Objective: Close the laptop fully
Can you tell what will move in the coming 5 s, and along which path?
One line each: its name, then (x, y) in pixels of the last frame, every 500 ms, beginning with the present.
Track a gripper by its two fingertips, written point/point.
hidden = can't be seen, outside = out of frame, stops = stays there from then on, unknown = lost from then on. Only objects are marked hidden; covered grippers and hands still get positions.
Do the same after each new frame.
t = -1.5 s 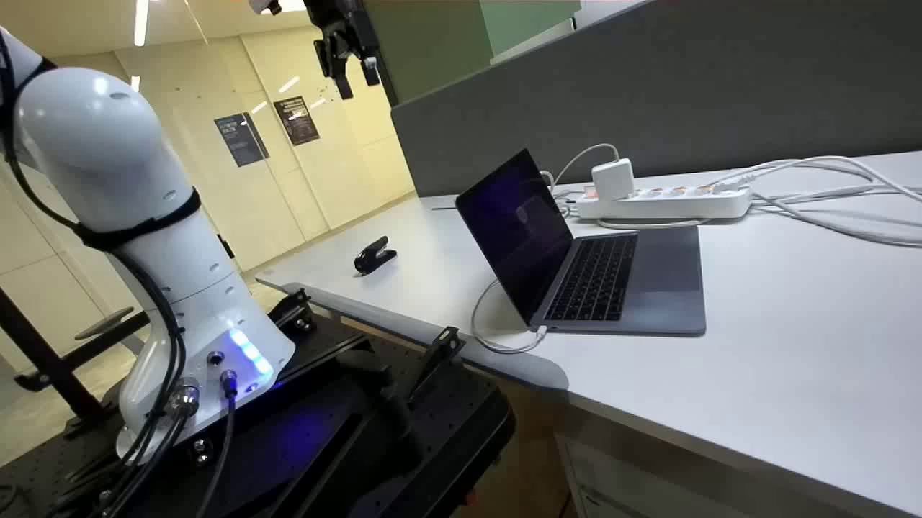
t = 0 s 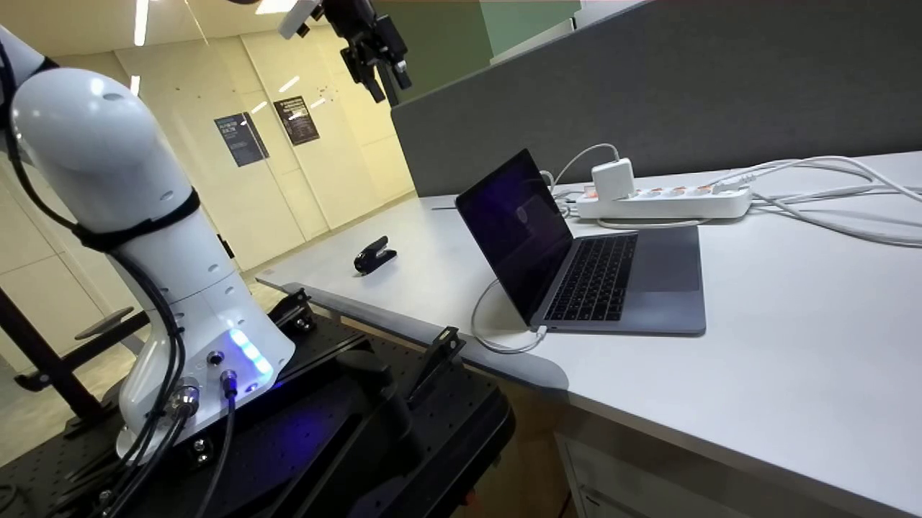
gray laptop: (579, 262) (579, 262) (579, 262) (579, 262) (579, 262) (587, 263) (600, 265) (614, 267) (620, 268) (623, 271) (624, 277)
robot gripper: (380, 101)/(406, 86) (417, 137)/(442, 126) (431, 162)/(456, 154) (435, 182)/(462, 176) (444, 193)/(474, 185) (468, 194)/(499, 189) (502, 192)/(532, 191) (535, 190)/(565, 194) (580, 202)/(610, 216) (640, 221)/(668, 246) (686, 257)/(716, 293)

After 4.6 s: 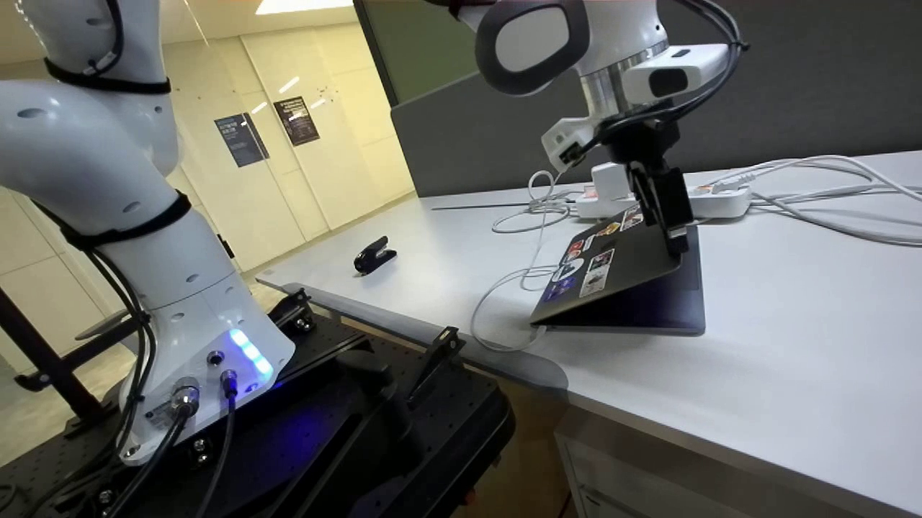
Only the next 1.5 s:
robot gripper: (653, 224)/(680, 252) (693, 263)/(723, 301) (716, 286)/(746, 329) (703, 240)/(733, 274)

